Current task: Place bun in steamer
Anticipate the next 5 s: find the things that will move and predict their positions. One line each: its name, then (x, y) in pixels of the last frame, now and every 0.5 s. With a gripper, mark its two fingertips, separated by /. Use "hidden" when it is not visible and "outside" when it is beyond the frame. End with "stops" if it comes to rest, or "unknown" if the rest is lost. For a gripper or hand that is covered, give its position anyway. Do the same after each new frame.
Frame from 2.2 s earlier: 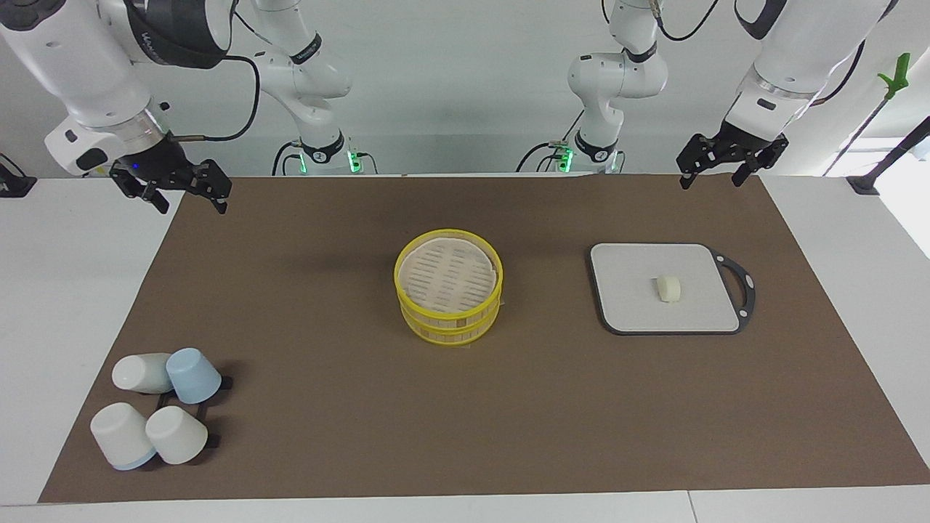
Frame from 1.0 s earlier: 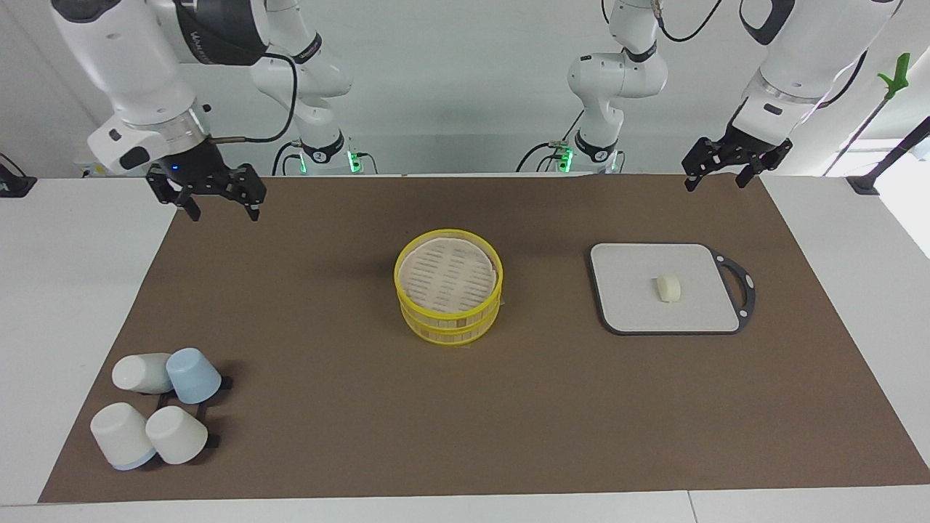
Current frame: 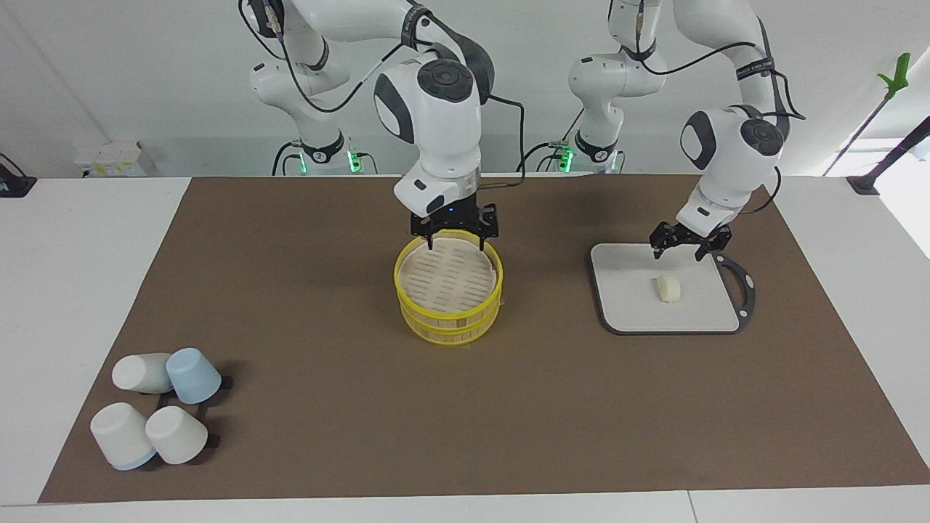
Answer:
white bun: (668, 288) (668, 288) (669, 288) (670, 291) (687, 282) (710, 259) (657, 263) (501, 285) (463, 298) stops
yellow-rimmed woven steamer lid: (449, 276) (449, 276) (449, 276) (449, 276) (448, 276) (439, 271) (314, 289) (226, 308) (224, 307) (222, 307) (266, 299)
robot's left gripper: (658, 259)/(696, 260) (654, 277)/(692, 278) (654, 287)/(681, 288) (660, 289)/(673, 290) (673, 281)/(687, 281) (698, 254)/(714, 254) (646, 262)/(660, 260) (483, 286)/(497, 284) (452, 300)/(466, 299) (437, 298)/(474, 294) (516, 270)/(556, 261)
robot's right gripper: (437, 249)/(483, 251) (478, 264)/(522, 263) (485, 270)/(528, 271) (480, 274)/(519, 276) (497, 276)/(502, 277) (491, 273)/(495, 274) (380, 276)/(385, 276) (289, 292)/(294, 291) (289, 290)/(294, 289) (285, 289)/(289, 289) (326, 287)/(331, 287)

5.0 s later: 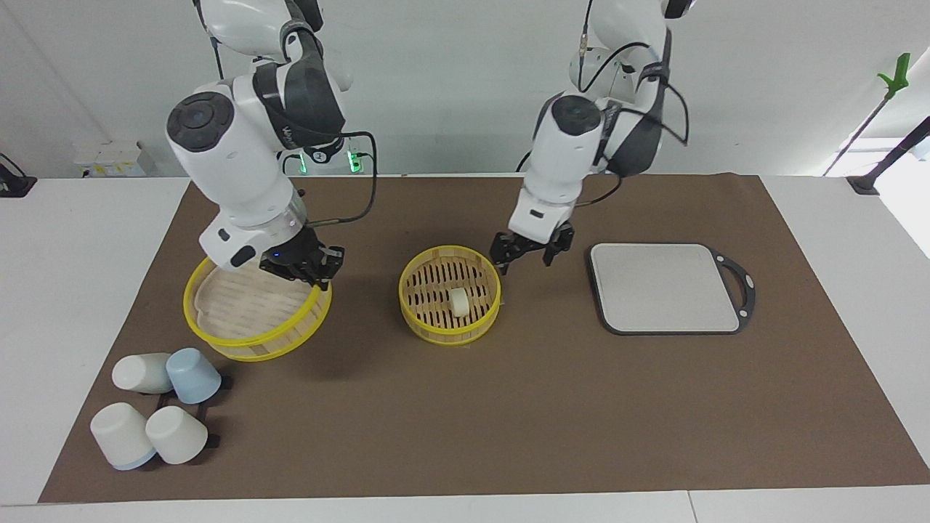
yellow-rimmed woven steamer lid: (257, 301) (380, 276) (436, 273) (448, 277) stops
robot's left gripper: (505, 273)/(545, 265) (660, 222)/(703, 217) (690, 186)/(734, 182) (692, 183)/(737, 180) (696, 181)/(741, 179) stops
robot's right gripper: (320, 288)/(325, 287) (440, 273)/(445, 273) (488, 283)/(492, 284) (500, 286)/(505, 286) (500, 291)/(504, 292) (500, 290)/(504, 291) (500, 288)/(505, 289) (498, 285)/(502, 285) (494, 284)/(507, 286) (444, 277)/(490, 280) (250, 250)/(307, 247)

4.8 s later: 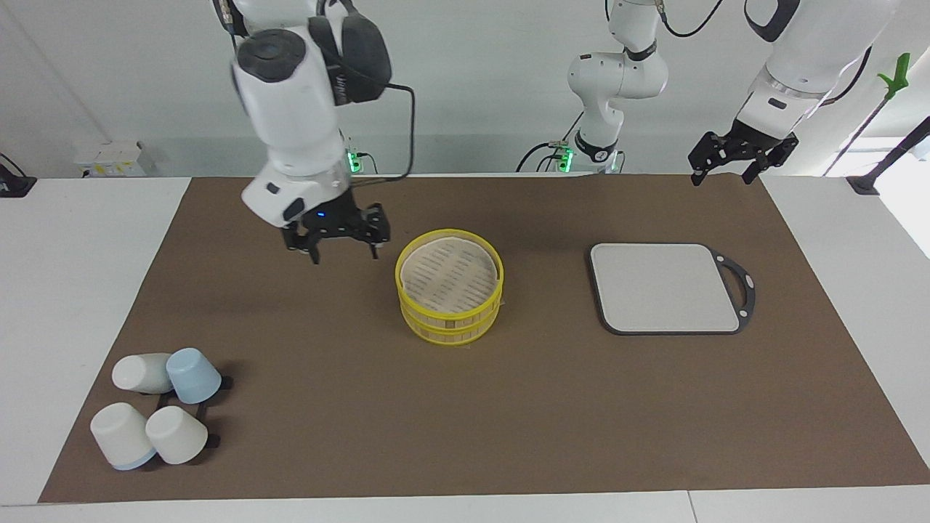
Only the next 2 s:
robot's right gripper: (322, 261)/(376, 257) (180, 239)/(236, 237) (186, 249)/(239, 248) (179, 246)/(232, 246) (178, 246)/(232, 245)

